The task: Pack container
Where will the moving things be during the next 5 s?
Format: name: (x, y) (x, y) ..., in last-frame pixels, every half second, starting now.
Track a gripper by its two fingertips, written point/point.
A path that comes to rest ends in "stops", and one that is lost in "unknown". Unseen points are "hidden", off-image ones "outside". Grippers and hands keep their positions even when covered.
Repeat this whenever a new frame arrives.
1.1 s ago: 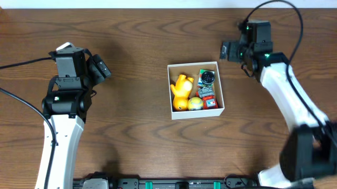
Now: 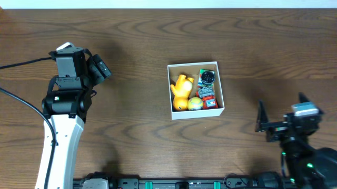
robot's left gripper: (74, 76)/(99, 61) (74, 76)/(99, 61) (74, 76)/(99, 61) (74, 76)/(99, 61) (74, 76)/(99, 61) (74, 76)/(99, 61) (72, 78)/(98, 64) (39, 110)/(70, 94) (61, 118)/(87, 105) (74, 114)/(96, 102) (78, 116)/(100, 104)
robot's right gripper: (257, 99)/(295, 94) (245, 105)/(276, 101) (243, 106)/(272, 103) stops

